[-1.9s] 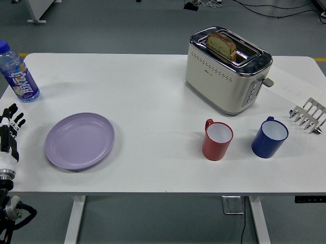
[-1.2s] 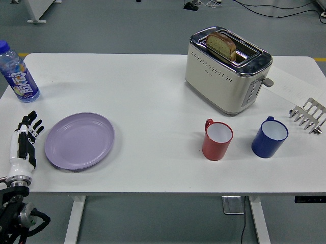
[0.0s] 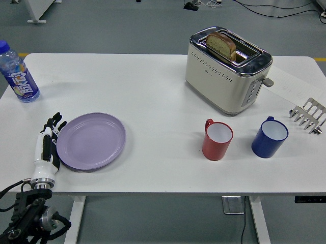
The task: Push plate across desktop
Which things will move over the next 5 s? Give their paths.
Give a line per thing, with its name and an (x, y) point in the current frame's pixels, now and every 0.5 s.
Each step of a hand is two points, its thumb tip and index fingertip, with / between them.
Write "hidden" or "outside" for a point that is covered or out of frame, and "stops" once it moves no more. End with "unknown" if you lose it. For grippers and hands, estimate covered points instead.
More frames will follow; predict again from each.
purple plate: (91, 141) (102, 142) (111, 143) (118, 145) (121, 145) (128, 147) (135, 151) (143, 154) (149, 155) (153, 156) (156, 156)
black and white robot hand: (50, 119)/(59, 113) (62, 118)/(71, 112) (70, 116)/(79, 109) (79, 117)/(89, 111) (82, 117)/(92, 110) (89, 117)/(99, 110) (97, 120)/(107, 114) (105, 122)/(115, 115) (110, 120)/(121, 113) (114, 119)/(126, 112) (120, 118)/(132, 111)

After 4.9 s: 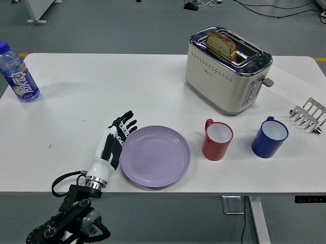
black and white robot hand: (119, 118)/(131, 111) (123, 118)/(135, 112) (123, 117)/(135, 110) (106, 107)/(118, 100) (61, 93)/(74, 88) (14, 88)/(28, 84) (2, 91)/(16, 88) stops

